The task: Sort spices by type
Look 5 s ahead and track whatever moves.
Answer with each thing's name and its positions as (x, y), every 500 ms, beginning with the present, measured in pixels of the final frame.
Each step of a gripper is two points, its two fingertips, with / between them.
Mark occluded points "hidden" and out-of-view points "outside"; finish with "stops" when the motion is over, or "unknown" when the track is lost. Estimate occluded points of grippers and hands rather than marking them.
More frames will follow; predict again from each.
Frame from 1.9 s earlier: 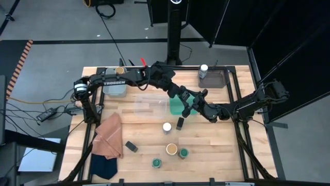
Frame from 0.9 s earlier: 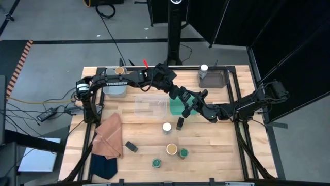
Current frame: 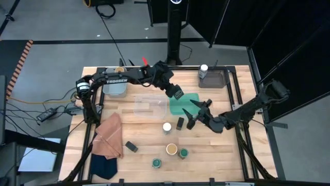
small black spice tin: (178, 94) (175, 97) (176, 101) stops
robot's left gripper: (175, 87)/(178, 90) (174, 93)/(176, 97) (175, 96)/(176, 100) (175, 97)/(176, 103) (178, 91)/(179, 98) (174, 93)/(170, 101) (183, 114)/(177, 120) (182, 105)/(186, 111) (180, 111)/(186, 116) (179, 113)/(185, 118) (178, 114)/(184, 118)
robot's right gripper: (183, 108)/(190, 100) (195, 109)/(203, 102) (195, 108)/(203, 102) (194, 109)/(203, 102) (193, 110)/(201, 102) (198, 116)/(206, 107) (206, 128)/(210, 120) (206, 128)/(209, 121) (206, 129)/(210, 121) (208, 132)/(211, 124) (208, 132)/(211, 124)

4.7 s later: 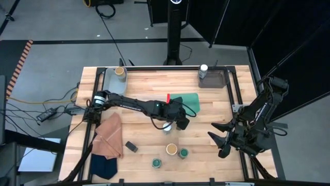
small black spice tin: (180, 123) (180, 123) hidden hidden hidden hidden hidden hidden hidden hidden (176, 108)
robot's left gripper: (177, 113)/(183, 117) (178, 115)/(184, 119) (178, 120)/(184, 123) (179, 122)/(183, 125) (181, 123)/(185, 125) (183, 107)/(186, 111) (179, 104)/(181, 108) (177, 105)/(179, 110) (176, 104)/(177, 109) (174, 103)/(176, 110) (172, 105)/(174, 113)

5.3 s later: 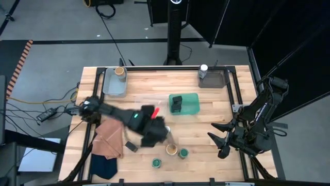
robot's left gripper: (153, 121)/(153, 130) (132, 141)/(131, 150) (129, 143)/(129, 152) (127, 141)/(133, 146) (132, 145)/(130, 153) (132, 142)/(128, 149) (133, 142)/(129, 149) (132, 141)/(129, 145) (134, 138)/(132, 143) (150, 121)/(150, 125) (175, 93)/(178, 97)
robot's right gripper: (208, 133)/(211, 124) (208, 133)/(211, 124) (208, 133)/(211, 124) (208, 132)/(211, 124) (208, 132)/(211, 124) (208, 133)/(211, 124) (205, 129)/(209, 121) stops

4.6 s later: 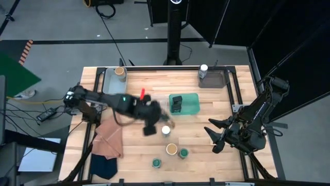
small black spice tin: hidden (187, 100) (187, 103) (189, 104) (187, 104) (185, 105) stops
robot's left gripper: (156, 114)/(157, 119) (179, 93)/(181, 97) (181, 100)/(183, 104) (184, 101)/(185, 105) (181, 98)/(183, 102) (179, 103)/(180, 107) (182, 103)/(182, 108) (178, 100)/(178, 108) (158, 116)/(156, 126) (158, 133)/(154, 141) (166, 128)/(161, 135)

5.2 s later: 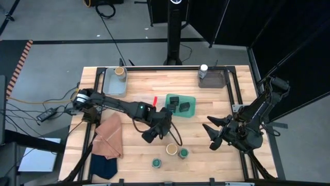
robot's left gripper: (167, 125)/(162, 132) (169, 128)/(164, 134) (171, 124)/(166, 131) (168, 113)/(167, 121) (158, 108)/(158, 116) (144, 103)/(144, 110) (140, 102)/(140, 110) stops
robot's right gripper: (203, 124)/(207, 117) (202, 121)/(206, 115) (202, 121)/(206, 115) (199, 123)/(205, 116) (182, 121)/(187, 113) (168, 125)/(171, 116) (165, 130)/(166, 120) (167, 129)/(168, 119) (166, 128)/(167, 118) (165, 129)/(166, 119) (166, 130)/(167, 120)

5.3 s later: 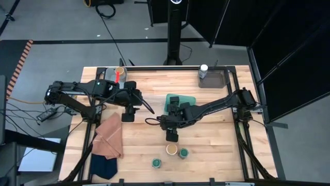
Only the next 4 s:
robot's left gripper: (140, 100)/(140, 108) (141, 99)/(141, 108) (141, 99)/(141, 108) (143, 96)/(145, 104) (139, 82)/(141, 89) (139, 67)/(142, 72) (140, 61)/(143, 65) stops
robot's right gripper: (167, 130)/(168, 121) (169, 131)/(170, 121) (168, 128)/(170, 121) (166, 129)/(169, 122) (181, 98)/(186, 93) (208, 75)/(215, 72) (211, 72)/(218, 70) (208, 70)/(214, 69) (208, 70)/(216, 68)

